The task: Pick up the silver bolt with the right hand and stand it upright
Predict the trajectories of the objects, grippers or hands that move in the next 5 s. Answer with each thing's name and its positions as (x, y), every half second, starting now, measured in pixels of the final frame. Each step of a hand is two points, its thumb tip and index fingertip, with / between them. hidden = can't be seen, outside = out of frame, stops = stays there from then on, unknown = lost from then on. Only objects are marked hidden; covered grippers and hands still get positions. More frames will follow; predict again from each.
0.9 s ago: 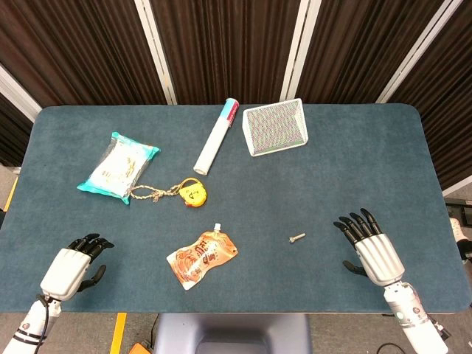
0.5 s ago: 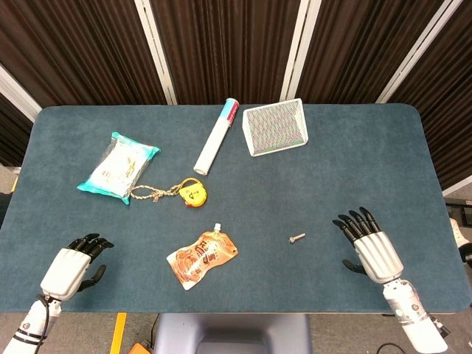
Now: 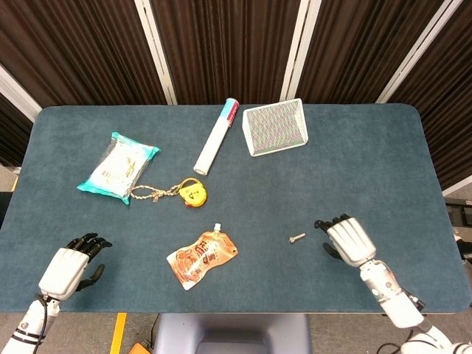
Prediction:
right hand: (324, 245)/(316, 226) (313, 244)/(304, 226) (309, 244)/(301, 230) (307, 242)/(300, 233) (307, 244)/(302, 237) (307, 243)/(302, 236) (313, 242)/(307, 234) (313, 240)/(306, 233) (313, 240)/(306, 236) (313, 244)/(307, 242) (313, 246)/(307, 244)

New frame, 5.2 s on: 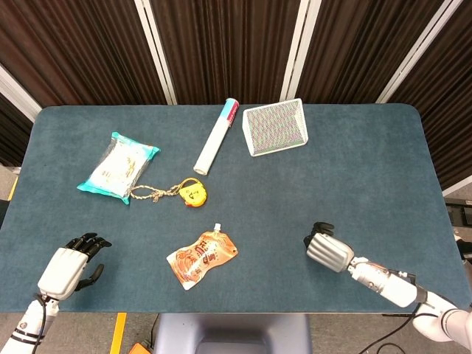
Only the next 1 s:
right hand: (313, 246)/(307, 244) (312, 245)/(303, 240) (320, 245)/(309, 232)

